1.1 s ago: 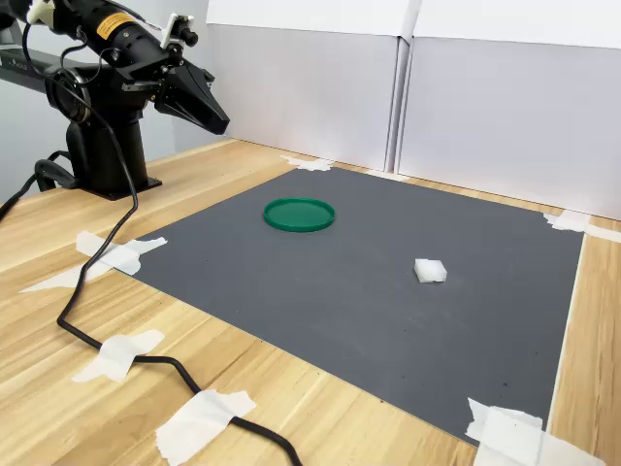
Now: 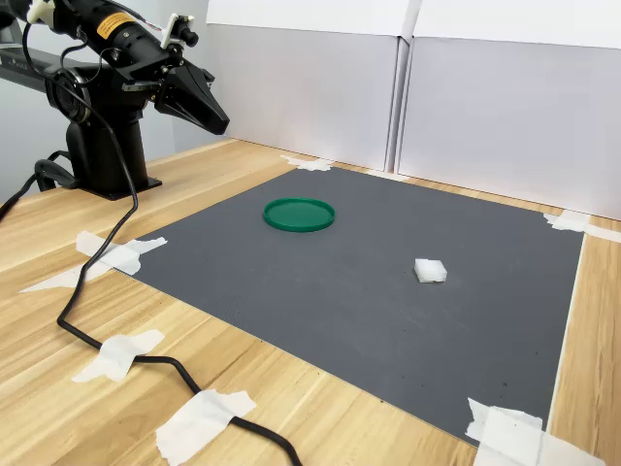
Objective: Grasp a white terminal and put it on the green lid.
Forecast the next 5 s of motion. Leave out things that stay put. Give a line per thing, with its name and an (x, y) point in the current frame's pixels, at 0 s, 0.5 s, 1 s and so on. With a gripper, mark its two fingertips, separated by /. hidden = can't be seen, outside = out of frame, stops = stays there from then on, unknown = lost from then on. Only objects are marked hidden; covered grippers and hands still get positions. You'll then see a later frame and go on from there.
black robot gripper: (219, 131)/(224, 128) (221, 107)/(227, 104) (232, 89)/(245, 85) (312, 135)/(337, 120) (394, 238)/(416, 208) (408, 296)/(427, 262) (416, 307)/(435, 272) (420, 284)/(436, 252) (423, 268)/(438, 239) (421, 282)/(437, 252) (422, 292)/(436, 265)

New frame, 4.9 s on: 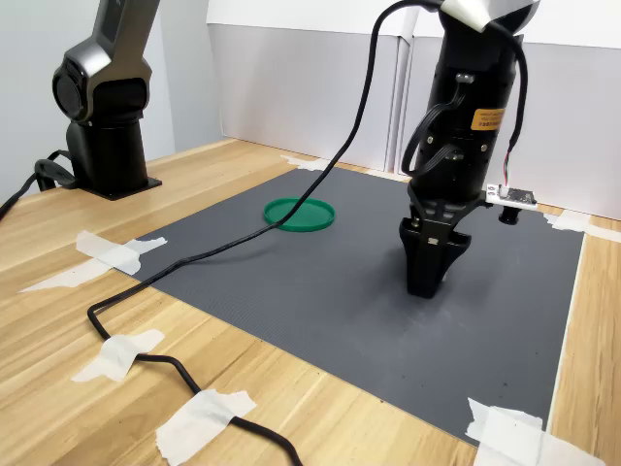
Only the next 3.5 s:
white terminal block: hidden hidden (423, 202) hidden (293, 196) (296, 202) (299, 208) (300, 210)
black robot gripper: (420, 294)/(437, 262) (424, 272)/(431, 260) (394, 207)/(400, 197) (294, 182)/(300, 176) (288, 205)/(296, 198) (282, 151)/(294, 146) (275, 96)/(292, 93) (232, 98)/(242, 95)

